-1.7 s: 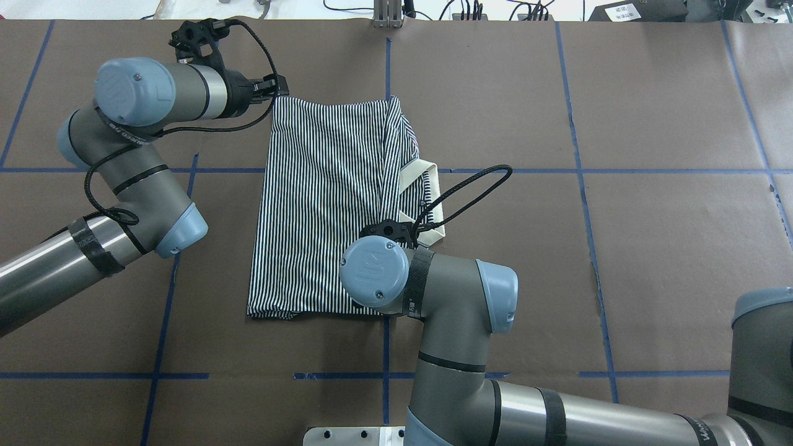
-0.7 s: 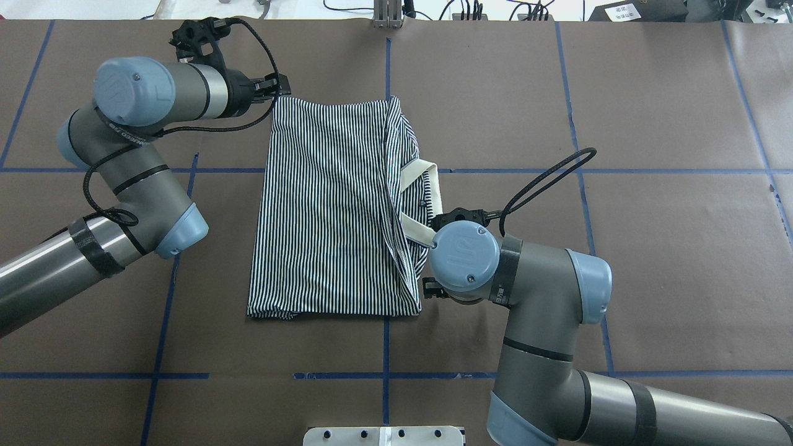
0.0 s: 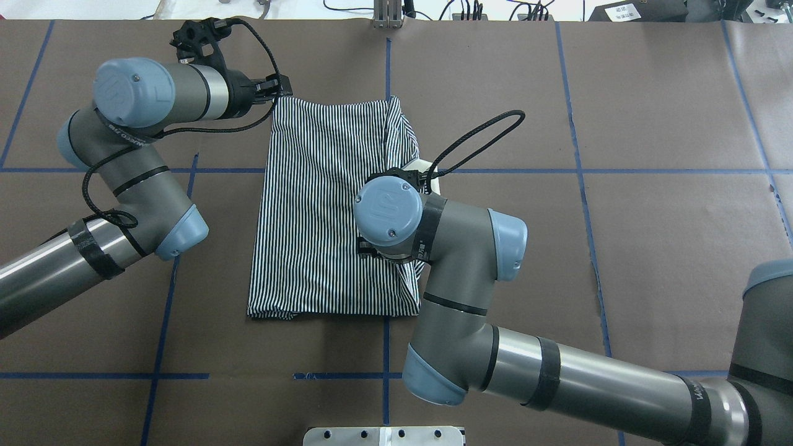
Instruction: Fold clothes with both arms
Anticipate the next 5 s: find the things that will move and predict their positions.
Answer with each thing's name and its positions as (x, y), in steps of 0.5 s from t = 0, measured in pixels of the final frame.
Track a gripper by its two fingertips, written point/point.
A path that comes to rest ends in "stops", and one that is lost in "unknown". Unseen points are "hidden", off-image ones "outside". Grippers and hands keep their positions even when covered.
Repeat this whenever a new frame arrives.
robot's right gripper: (380, 255)/(427, 251) (388, 255)/(433, 251) (428, 242)/(473, 237) (439, 229)/(485, 222) (391, 192)/(436, 187) (396, 177)/(439, 172) (417, 175)/(460, 170) (385, 189)/(430, 198) (369, 232)/(408, 254) (382, 262)/(418, 288) (383, 282)/(417, 308)

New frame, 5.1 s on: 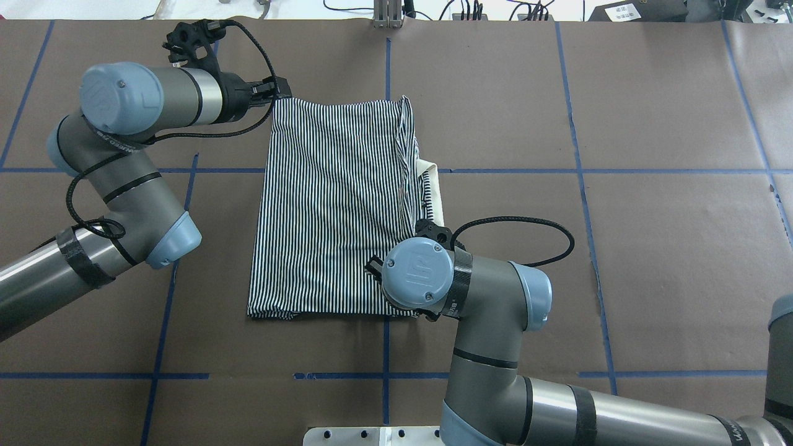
black and white striped shirt: (339, 209) (339, 209) (340, 209) (344, 210) (347, 213) (349, 218) (351, 223) stops
robot's left gripper: (265, 99)/(290, 91) (266, 99)/(291, 90) (267, 99)/(291, 90) (274, 107)/(298, 96) (274, 141)/(298, 127) (254, 220)/(278, 205) (262, 299)/(287, 283) (261, 324)/(286, 310) (265, 334)/(288, 321) (269, 336)/(287, 326) (280, 331)/(281, 331)
robot's right gripper: (384, 286)/(417, 311) (388, 292)/(415, 312) (398, 298)/(401, 300) (400, 289)/(402, 291) (415, 300)/(417, 301) (415, 308)/(417, 310) stops

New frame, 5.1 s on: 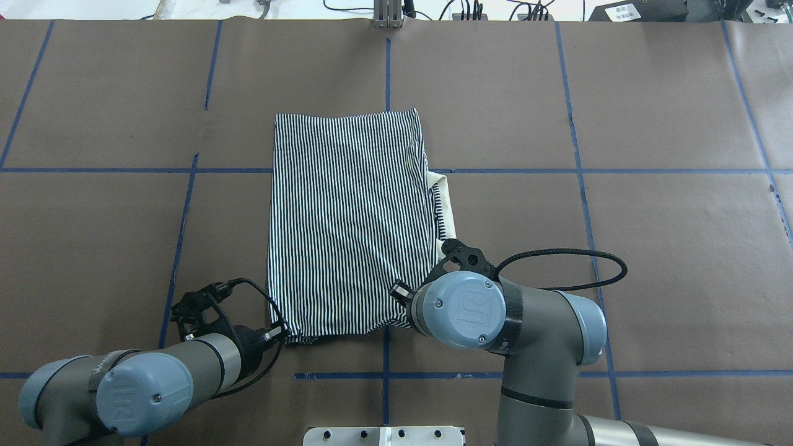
black and white striped shirt: (352, 225) (355, 231) (370, 240) (370, 216) (369, 206) (369, 203) stops
robot's left gripper: (282, 331)/(283, 331) (289, 331)/(290, 331) (285, 296)/(286, 295) (291, 200)/(292, 199) (288, 145)/(290, 145) (254, 87)/(271, 82) (246, 95)/(266, 90) (172, 119)/(192, 118) (3, 67)/(24, 71) outside outside
robot's right gripper: (415, 312)/(418, 314) (436, 343)/(438, 345) (438, 282)/(441, 285) (409, 177)/(411, 179) (407, 139)/(409, 141) (410, 82)/(433, 103) (452, 87)/(489, 112) (585, 100)/(628, 111) (728, 77)/(774, 80) outside outside

